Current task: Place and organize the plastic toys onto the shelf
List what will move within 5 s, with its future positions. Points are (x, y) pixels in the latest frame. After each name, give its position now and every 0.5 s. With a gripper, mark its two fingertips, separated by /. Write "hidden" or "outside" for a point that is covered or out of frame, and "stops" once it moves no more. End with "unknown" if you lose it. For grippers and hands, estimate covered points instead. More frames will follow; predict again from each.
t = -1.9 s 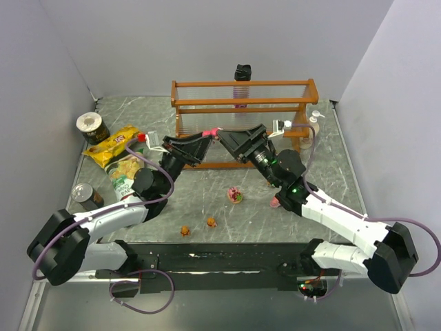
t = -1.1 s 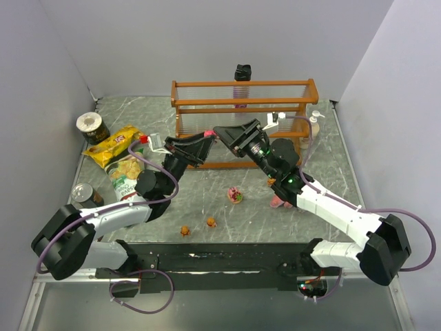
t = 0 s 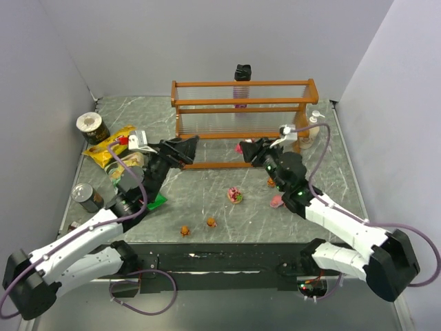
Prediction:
small pink bear toy: (243, 148) (240, 160) (236, 162) (234, 160) (233, 158) (232, 157) (232, 155) (232, 154) (233, 155) (232, 155) hidden
robot's left gripper: (180, 137)/(197, 136) (168, 146)/(187, 143) (167, 147)/(186, 144) (167, 147)/(186, 144) (167, 147)/(186, 144) (182, 154)/(201, 151) (195, 167)/(214, 165) (198, 166)/(217, 164) stops
robot's right gripper: (241, 142)/(249, 142) (237, 152)/(246, 152) (233, 155)/(241, 156) (234, 150)/(241, 153) stops

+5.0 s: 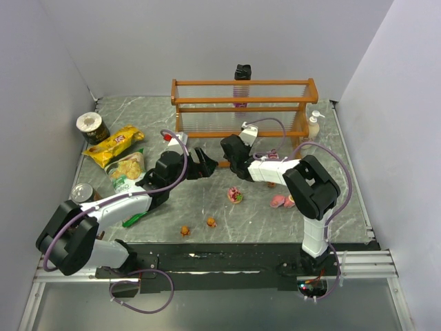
robot's left gripper: (199, 164)/(217, 163) (197, 166)/(215, 164) (195, 168)/(211, 167) stops

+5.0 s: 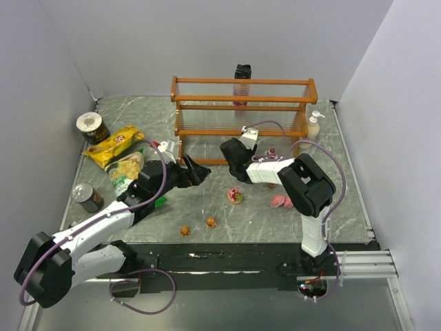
pink strawberry tart toy: (235, 195) (235, 195) (235, 195) (235, 195) (235, 195) (235, 195) (234, 194) (232, 193) (226, 189) (219, 180) (209, 161)
robot's left gripper: (193, 171)/(210, 170) (193, 171)/(210, 170) (193, 171)/(210, 170) (191, 174)/(207, 172) (190, 175)/(207, 173) (190, 175)/(206, 173) (190, 175)/(207, 174) (190, 175)/(206, 173) (189, 175)/(206, 173) (183, 173)/(200, 170) (173, 173)/(191, 168)
robot's right gripper: (234, 153)/(245, 157) (233, 153)/(248, 157) (234, 162)/(251, 165) (233, 171)/(249, 172) (233, 185)/(244, 185) (233, 193)/(242, 192) (236, 196)/(240, 196) (237, 196)/(237, 196) (231, 190)/(231, 190) (225, 180)/(225, 180) (214, 160)/(214, 160)

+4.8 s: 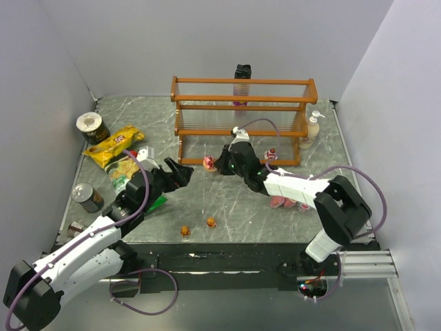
pink strawberry tart toy: (210, 163) (205, 155) (205, 152) (204, 152) (203, 152) (203, 153) hidden (201, 151) (201, 151) hidden hidden
robot's right gripper: (216, 163)/(216, 163) (210, 155)/(210, 155) (209, 149)/(209, 149) (206, 147)/(206, 147) (203, 151)/(203, 151) (202, 156)/(207, 156) (198, 152)/(212, 152) (201, 151)/(217, 151) (197, 152)/(214, 150) (197, 152)/(211, 151) (197, 152)/(205, 151)

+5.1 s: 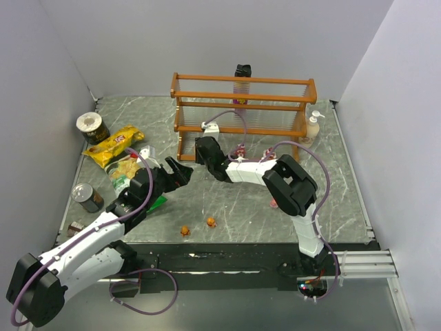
robot's left gripper: (173, 175)/(191, 168) (173, 174)/(191, 168) (173, 174)/(191, 168) (174, 175)/(191, 169) (174, 175)/(192, 169) (174, 175)/(192, 169) (174, 175)/(192, 169) (174, 175)/(192, 169) (177, 178)/(194, 173) (179, 180)/(196, 175) (181, 180)/(198, 176)
robot's right gripper: (198, 152)/(205, 151) (200, 153)/(204, 152) (201, 152)/(203, 152) (207, 151)/(209, 151) (212, 153)/(213, 153) (210, 154)/(211, 154) (205, 158)/(216, 157) (203, 157)/(220, 156) (242, 179)/(261, 178) (263, 194)/(285, 196) (265, 199)/(285, 202)

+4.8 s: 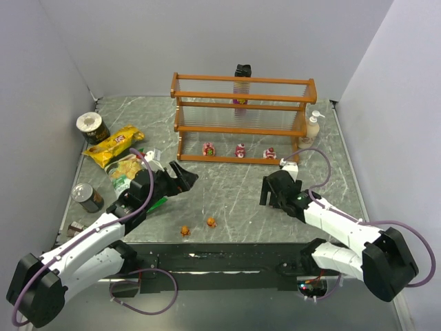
robot's right gripper: (264, 198)/(285, 200) (267, 200)/(280, 202) (255, 199)/(268, 200) (235, 198)/(248, 196) (228, 196)/(250, 193) (246, 196)/(249, 195) (239, 203)/(239, 203) (231, 198)/(231, 198) (225, 199)/(241, 197) (227, 196)/(248, 192) (228, 195)/(247, 192)

